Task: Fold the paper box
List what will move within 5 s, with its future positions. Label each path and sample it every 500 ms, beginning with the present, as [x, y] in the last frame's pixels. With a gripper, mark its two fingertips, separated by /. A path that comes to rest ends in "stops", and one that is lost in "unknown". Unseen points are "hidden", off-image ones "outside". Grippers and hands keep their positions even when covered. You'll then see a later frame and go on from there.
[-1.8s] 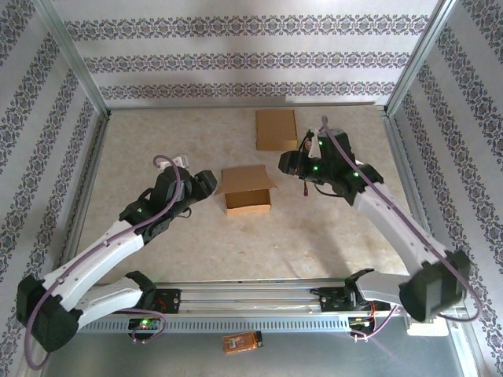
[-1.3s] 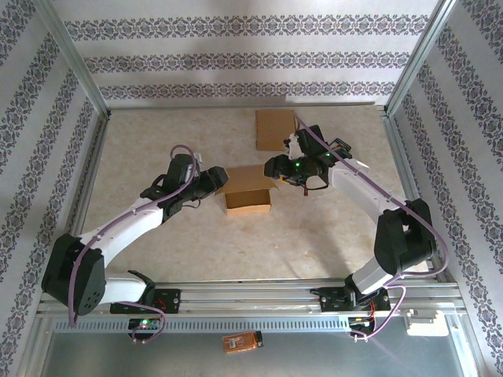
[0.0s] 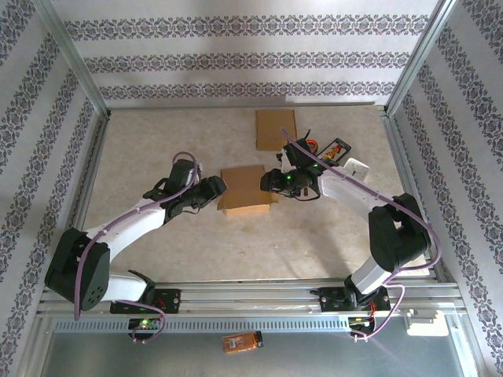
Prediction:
brown cardboard box with lid flaps: [245, 191] [244, 191] [243, 193] [243, 193] [243, 197] [244, 197] [242, 197] [242, 193] [241, 189] [240, 188] [236, 181]
robot's left gripper: [215, 194]/[225, 187] [218, 197]/[226, 192] [215, 201]/[225, 195] [212, 197]/[226, 189] [215, 203]/[225, 197] [207, 188]/[222, 179] [207, 191]/[222, 180] [212, 190]/[226, 178] [222, 187]/[233, 177] [226, 184]/[232, 177] [220, 177]/[227, 169]
robot's right gripper: [262, 188]/[273, 191] [261, 189]/[268, 191] [261, 194]/[271, 196] [261, 185]/[272, 187] [263, 194]/[271, 196] [262, 178]/[269, 180] [262, 185]/[264, 186] [265, 185]/[265, 186] [264, 186]/[265, 186] [263, 185]/[267, 187] [247, 181]/[265, 167]

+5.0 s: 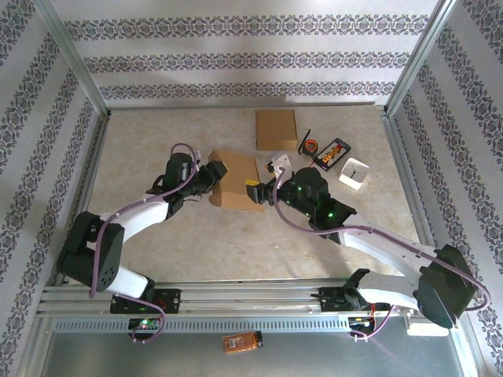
brown cardboard box with lid flaps: [236, 181] [228, 174] [228, 174] [230, 174] [230, 179] [235, 188] [242, 196] [248, 202] stops
robot's left gripper: [220, 177]/[227, 169] [211, 171]/[218, 162] [213, 172]/[218, 163] [214, 171]/[219, 161] [202, 169]/[212, 155] [185, 158]/[207, 175] [199, 186]/[211, 217] [203, 196]/[213, 227] [202, 192]/[216, 220] [200, 172]/[222, 187] [206, 170]/[227, 185]
robot's right gripper: [247, 180]/[265, 167] [236, 217]/[245, 188] [229, 195]/[234, 172] [230, 184]/[234, 172] [236, 190]/[239, 178] [243, 198]/[243, 184] [249, 204]/[247, 191] [250, 206]/[247, 189] [245, 185]/[248, 165] [264, 179]/[278, 167] [273, 187]/[283, 182]

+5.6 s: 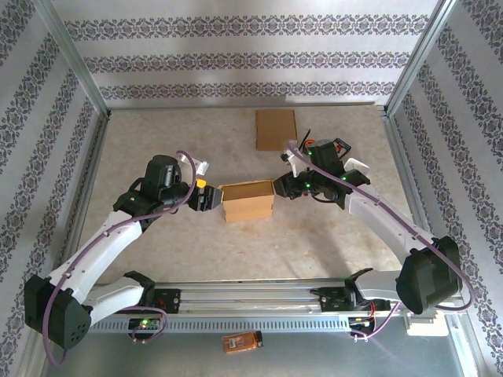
brown cardboard box with lid flaps: [248, 201] [244, 201] [242, 198] [242, 197] [241, 197] [240, 197] stops
robot's left gripper: [207, 184]/[223, 193] [211, 188]/[217, 190] [215, 187]/[215, 187] [215, 187]/[215, 187] [215, 187]/[215, 187] [215, 187]/[215, 187] [214, 186]/[214, 186] [214, 186]/[214, 186] [211, 184]/[211, 184] [211, 192]/[213, 192] [203, 187]/[210, 188]
robot's right gripper: [273, 185]/[277, 183] [271, 184]/[272, 184] [269, 182]/[270, 182] [268, 180]/[269, 180] [266, 181]/[267, 182] [266, 182]/[267, 182] [264, 184]/[265, 184] [263, 185]/[264, 185] [262, 186]/[263, 186] [261, 191]/[264, 191] [262, 189]/[269, 189]

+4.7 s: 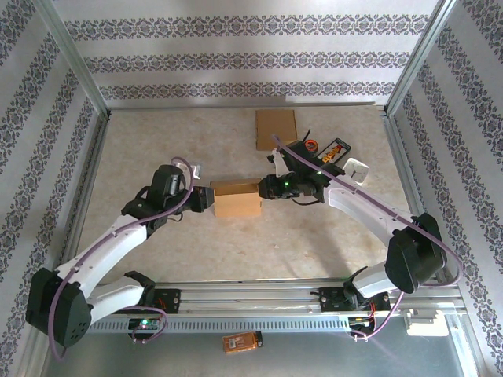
brown cardboard box with lid flaps: [237, 198] [236, 197] [236, 196] [237, 196] [236, 196] [236, 196] [236, 196] [237, 200] [240, 219] [240, 223] [234, 202]
robot's left gripper: [208, 193]/[214, 194] [202, 184]/[207, 184] [208, 184]/[213, 183] [208, 190]/[214, 188] [200, 185]/[212, 181] [208, 193]/[214, 191] [207, 184]/[214, 181] [210, 187]/[214, 186] [208, 206]/[214, 203] [203, 235]/[219, 226] [220, 243]/[233, 236]
robot's right gripper: [260, 192]/[266, 192] [263, 182]/[271, 182] [258, 180]/[262, 180] [259, 185]/[263, 185] [257, 178]/[265, 179] [258, 184]/[265, 185] [257, 182]/[265, 183] [256, 184]/[262, 185] [262, 218]/[269, 218] [258, 228]/[275, 227] [251, 231]/[263, 232]

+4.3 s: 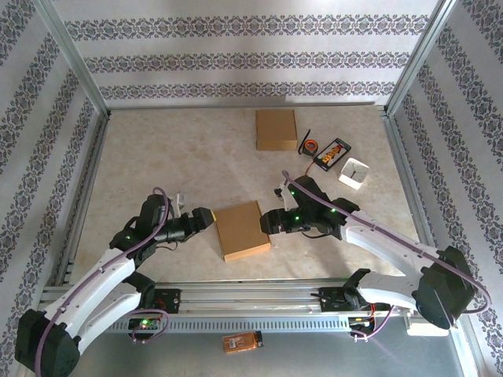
brown cardboard box with lid flaps: [242, 231] [236, 210] [230, 190] [224, 170] [221, 143] [219, 136] stops
robot's left gripper: [201, 227]/[215, 218] [217, 244]/[232, 236] [214, 229]/[225, 224] [205, 179]/[214, 172] [201, 144]/[207, 138] [199, 143]/[210, 134] [194, 149]/[209, 136] [174, 145]/[192, 134] [139, 177]/[167, 173] [133, 195]/[163, 194] [143, 192]/[171, 192]
robot's right gripper: [261, 225]/[277, 224] [249, 233]/[264, 233] [247, 220]/[259, 223] [235, 170]/[245, 174] [230, 140]/[240, 144] [225, 135]/[240, 140] [222, 132]/[243, 139] [239, 120]/[264, 122] [300, 163]/[328, 164] [331, 172]/[358, 176] [325, 172]/[351, 172]

